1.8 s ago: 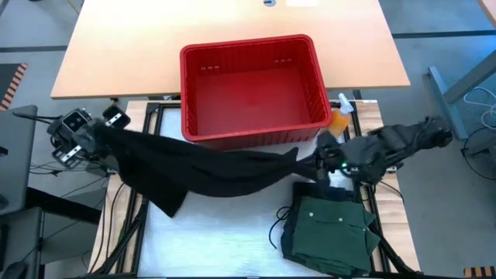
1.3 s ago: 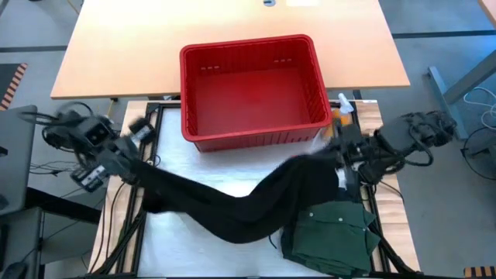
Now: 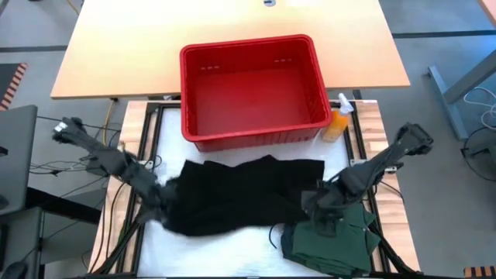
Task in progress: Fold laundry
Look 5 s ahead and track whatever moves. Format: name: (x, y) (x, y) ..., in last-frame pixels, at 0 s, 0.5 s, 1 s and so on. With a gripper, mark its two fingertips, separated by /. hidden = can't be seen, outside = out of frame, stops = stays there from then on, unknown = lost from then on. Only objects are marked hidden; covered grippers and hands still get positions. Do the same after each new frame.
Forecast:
black t-shirt: (240, 194) (236, 201) (238, 203) (240, 204) (240, 205) (240, 205) (241, 201) (242, 196) (236, 201) (231, 208) (240, 197)
left gripper: (171, 211)/(168, 213) (160, 239)/(157, 241) (171, 217)/(165, 222) (182, 195)/(174, 204) (186, 184)/(176, 196) (182, 184)/(175, 191) (180, 184)/(176, 188) (178, 183)/(177, 186) (169, 192)/(168, 194) (161, 205)/(160, 208) (171, 191)/(169, 193)
right gripper: (305, 206)/(308, 208) (301, 215)/(303, 217) (300, 195)/(303, 202) (299, 176)/(304, 186) (295, 168)/(300, 179) (285, 167)/(287, 173) (287, 162)/(289, 167) (294, 157)/(295, 160) (303, 166)/(304, 169) (310, 180)/(311, 183) (304, 157)/(305, 160)

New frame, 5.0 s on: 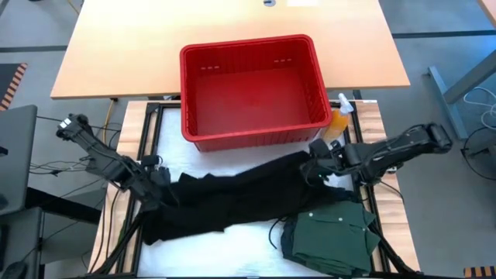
black t-shirt: (240, 197) (245, 181) (245, 177) (245, 176) (247, 175) (250, 173) (250, 168) (246, 167) stops
left gripper: (171, 191)/(169, 193) (175, 177)/(174, 179) (173, 166)/(171, 169) (177, 162)/(176, 165) (190, 157)/(189, 159) (199, 145)/(198, 148) (195, 135)/(194, 138) (190, 132)/(188, 137) (190, 136)/(187, 146) (199, 154)/(196, 165) (208, 172)/(206, 179)
right gripper: (304, 157)/(305, 160) (309, 144)/(310, 147) (307, 140)/(308, 143) (299, 140)/(299, 143) (290, 140)/(291, 143) (288, 142)/(288, 145) (288, 139)/(289, 143) (292, 140)/(294, 146) (298, 150)/(301, 159) (299, 169)/(304, 180) (296, 176)/(300, 185)

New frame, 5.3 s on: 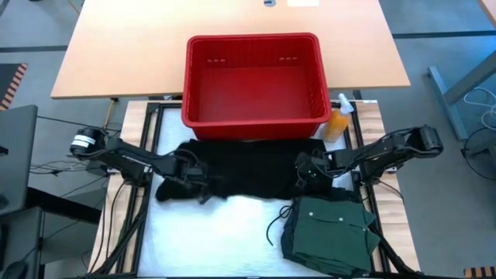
black t-shirt: (244, 170) (237, 175) (234, 177) stops
left gripper: (211, 179)/(210, 182) (208, 192)/(206, 196) (202, 195)/(198, 201) (195, 191)/(187, 201) (205, 191)/(198, 203) (230, 187)/(225, 199) (236, 186)/(231, 198) (235, 186)/(231, 196) (232, 186)/(230, 192) (225, 194)/(224, 197) (218, 203)/(216, 206)
right gripper: (298, 172)/(300, 178) (294, 161)/(297, 169) (293, 157)/(296, 166) (294, 157)/(297, 166) (293, 158)/(296, 168) (292, 158)/(295, 168) (293, 159)/(296, 169) (293, 159)/(296, 169) (293, 165)/(297, 175) (293, 175)/(298, 184) (292, 169)/(296, 179)

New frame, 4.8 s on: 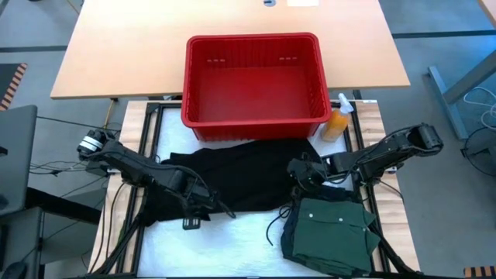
black t-shirt: (234, 180) (234, 180) (234, 180) (234, 180) (234, 180) (235, 180) (238, 180) (239, 188) (235, 198) stops
left gripper: (217, 203)/(215, 206) (219, 203)/(217, 206) (220, 203)/(219, 206) (220, 205)/(219, 208) (219, 203)/(217, 206) (218, 201)/(216, 204) (208, 203)/(206, 206) (203, 216)/(202, 219) (218, 220)/(214, 224) (218, 215)/(210, 224) (205, 224)/(196, 233)
right gripper: (292, 176)/(297, 185) (291, 159)/(295, 169) (288, 157)/(291, 167) (282, 163)/(284, 169) (304, 164)/(305, 167) (308, 172)/(310, 175) (319, 182)/(321, 185) (334, 192)/(336, 195) (316, 184)/(319, 189) (301, 170)/(306, 181) (293, 170)/(298, 182)

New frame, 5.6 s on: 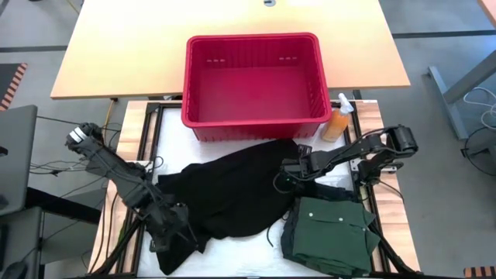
left gripper: (188, 235)/(178, 243) (182, 244)/(177, 247) (179, 243)/(177, 246) (174, 249)/(172, 251) (173, 248)/(170, 250) (174, 247)/(172, 250) (175, 247)/(173, 250) (176, 247)/(174, 249) (178, 246)/(175, 248) (178, 246)/(176, 248) (182, 245)/(180, 247)
right gripper: (284, 170)/(288, 182) (284, 165)/(288, 176) (284, 164)/(288, 175) (284, 164)/(288, 176) (284, 160)/(288, 172) (297, 160)/(300, 171) (306, 171)/(310, 180) (307, 175)/(309, 181) (313, 169)/(315, 173) (314, 163)/(316, 167) (314, 170)/(319, 179)

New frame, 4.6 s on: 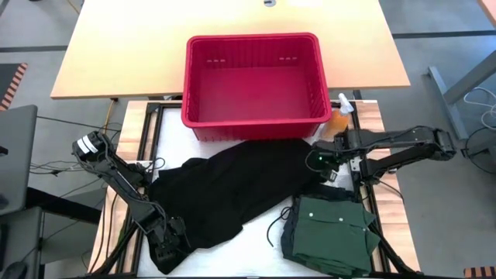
black t-shirt: (229, 195) (229, 195) (229, 195) (227, 195) (226, 195) (226, 195) (228, 192) (233, 187) (239, 182) (241, 180) (237, 181)
left gripper: (178, 246)/(176, 248) (183, 245)/(181, 247) (183, 243)/(181, 245) (180, 243)/(177, 245) (181, 239)/(177, 243) (196, 225)/(192, 230) (209, 211)/(206, 216) (207, 208)/(204, 212) (204, 205)/(202, 208) (205, 197)/(203, 202) (211, 181)/(208, 190)
right gripper: (313, 161)/(315, 167) (315, 173)/(319, 182) (317, 182)/(322, 191) (314, 174)/(319, 183) (303, 166)/(308, 176) (287, 164)/(291, 173) (285, 168)/(289, 175) (291, 171)/(294, 177) (297, 174)/(300, 178) (298, 171)/(301, 176) (292, 159)/(294, 167)

